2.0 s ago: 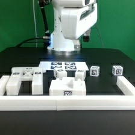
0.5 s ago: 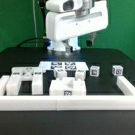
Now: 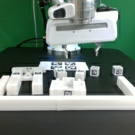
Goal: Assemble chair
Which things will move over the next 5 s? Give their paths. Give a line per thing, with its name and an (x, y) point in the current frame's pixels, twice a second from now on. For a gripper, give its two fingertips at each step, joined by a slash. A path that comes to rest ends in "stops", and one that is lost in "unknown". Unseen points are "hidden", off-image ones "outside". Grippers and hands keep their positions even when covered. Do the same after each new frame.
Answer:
white chair seat: (68, 88) (68, 88) (68, 88) (68, 88) (67, 88) (66, 88) (66, 88) (66, 88) (76, 88) (95, 89) (104, 90)
gripper: (70, 58)/(92, 57) (72, 59)/(93, 59) (72, 73)/(95, 72) (73, 75)/(96, 74) (70, 86)/(92, 85) (71, 91)/(92, 90) (80, 91)/(83, 91) (81, 91)/(82, 91) (89, 90)/(90, 90) (110, 91)/(111, 91) (119, 92)/(120, 92)

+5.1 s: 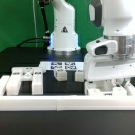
gripper: (119, 92)/(120, 92) (103, 92)/(120, 91) (94, 75)/(118, 74) (69, 65)/(91, 65) (63, 67)/(85, 67) (68, 68)/(88, 68) (68, 68)/(88, 67) (70, 68)/(89, 67) (70, 69)/(90, 69) (70, 70)/(89, 70) (71, 73)/(90, 73)

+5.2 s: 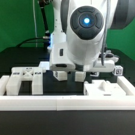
white chair leg: (80, 75) (80, 75) (80, 75) (81, 71) (83, 65) (87, 61) (92, 58) (94, 60) (98, 63) (107, 62) (113, 64)
gripper: (71, 73)/(90, 73) (70, 75)/(88, 75) (74, 75)/(85, 75) (76, 73)/(85, 73) (78, 64)/(87, 63) (79, 66)/(88, 66) (86, 59)/(96, 58) (90, 57)/(100, 57) (93, 57)/(104, 57) (104, 57)/(115, 56) (107, 58)/(118, 57)

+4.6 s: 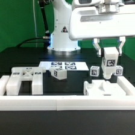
white chair leg: (110, 62) (113, 65) (116, 70) (120, 73) (121, 76) (121, 79) stops
gripper: (104, 57)/(115, 56) (108, 59)/(120, 58) (111, 65)/(122, 64) (115, 67)/(125, 66) (115, 70)/(126, 69) (115, 73)/(126, 72) (115, 74)/(126, 73) (108, 75)/(131, 74) (106, 65)/(129, 64) (107, 65)/(130, 64) (110, 70)/(133, 67)

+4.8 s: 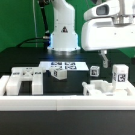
white chair seat: (105, 90) (105, 90) (106, 90) (106, 90) (110, 90) (111, 90) (112, 90) stops
white chair leg: (120, 79) (121, 79) (121, 79) (122, 79) (123, 80) (124, 80) (124, 80) stops
gripper: (110, 67)/(133, 65) (110, 72)/(133, 70) (117, 72)/(127, 71) (117, 72)/(128, 72) (118, 72)/(129, 73) (120, 72)/(129, 73) (117, 72)/(134, 74) (114, 72)/outside (114, 73)/outside (114, 74)/outside (120, 73)/(131, 72)

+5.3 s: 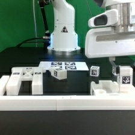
gripper: (120, 73)/(131, 73) (120, 72)/(130, 73) (121, 72)/(131, 74) (114, 72)/outside (112, 73)/outside (112, 74)/outside (119, 73)/(130, 72) (118, 73)/(130, 73) (122, 72)/(131, 74) (123, 72)/(132, 74) (115, 72)/outside

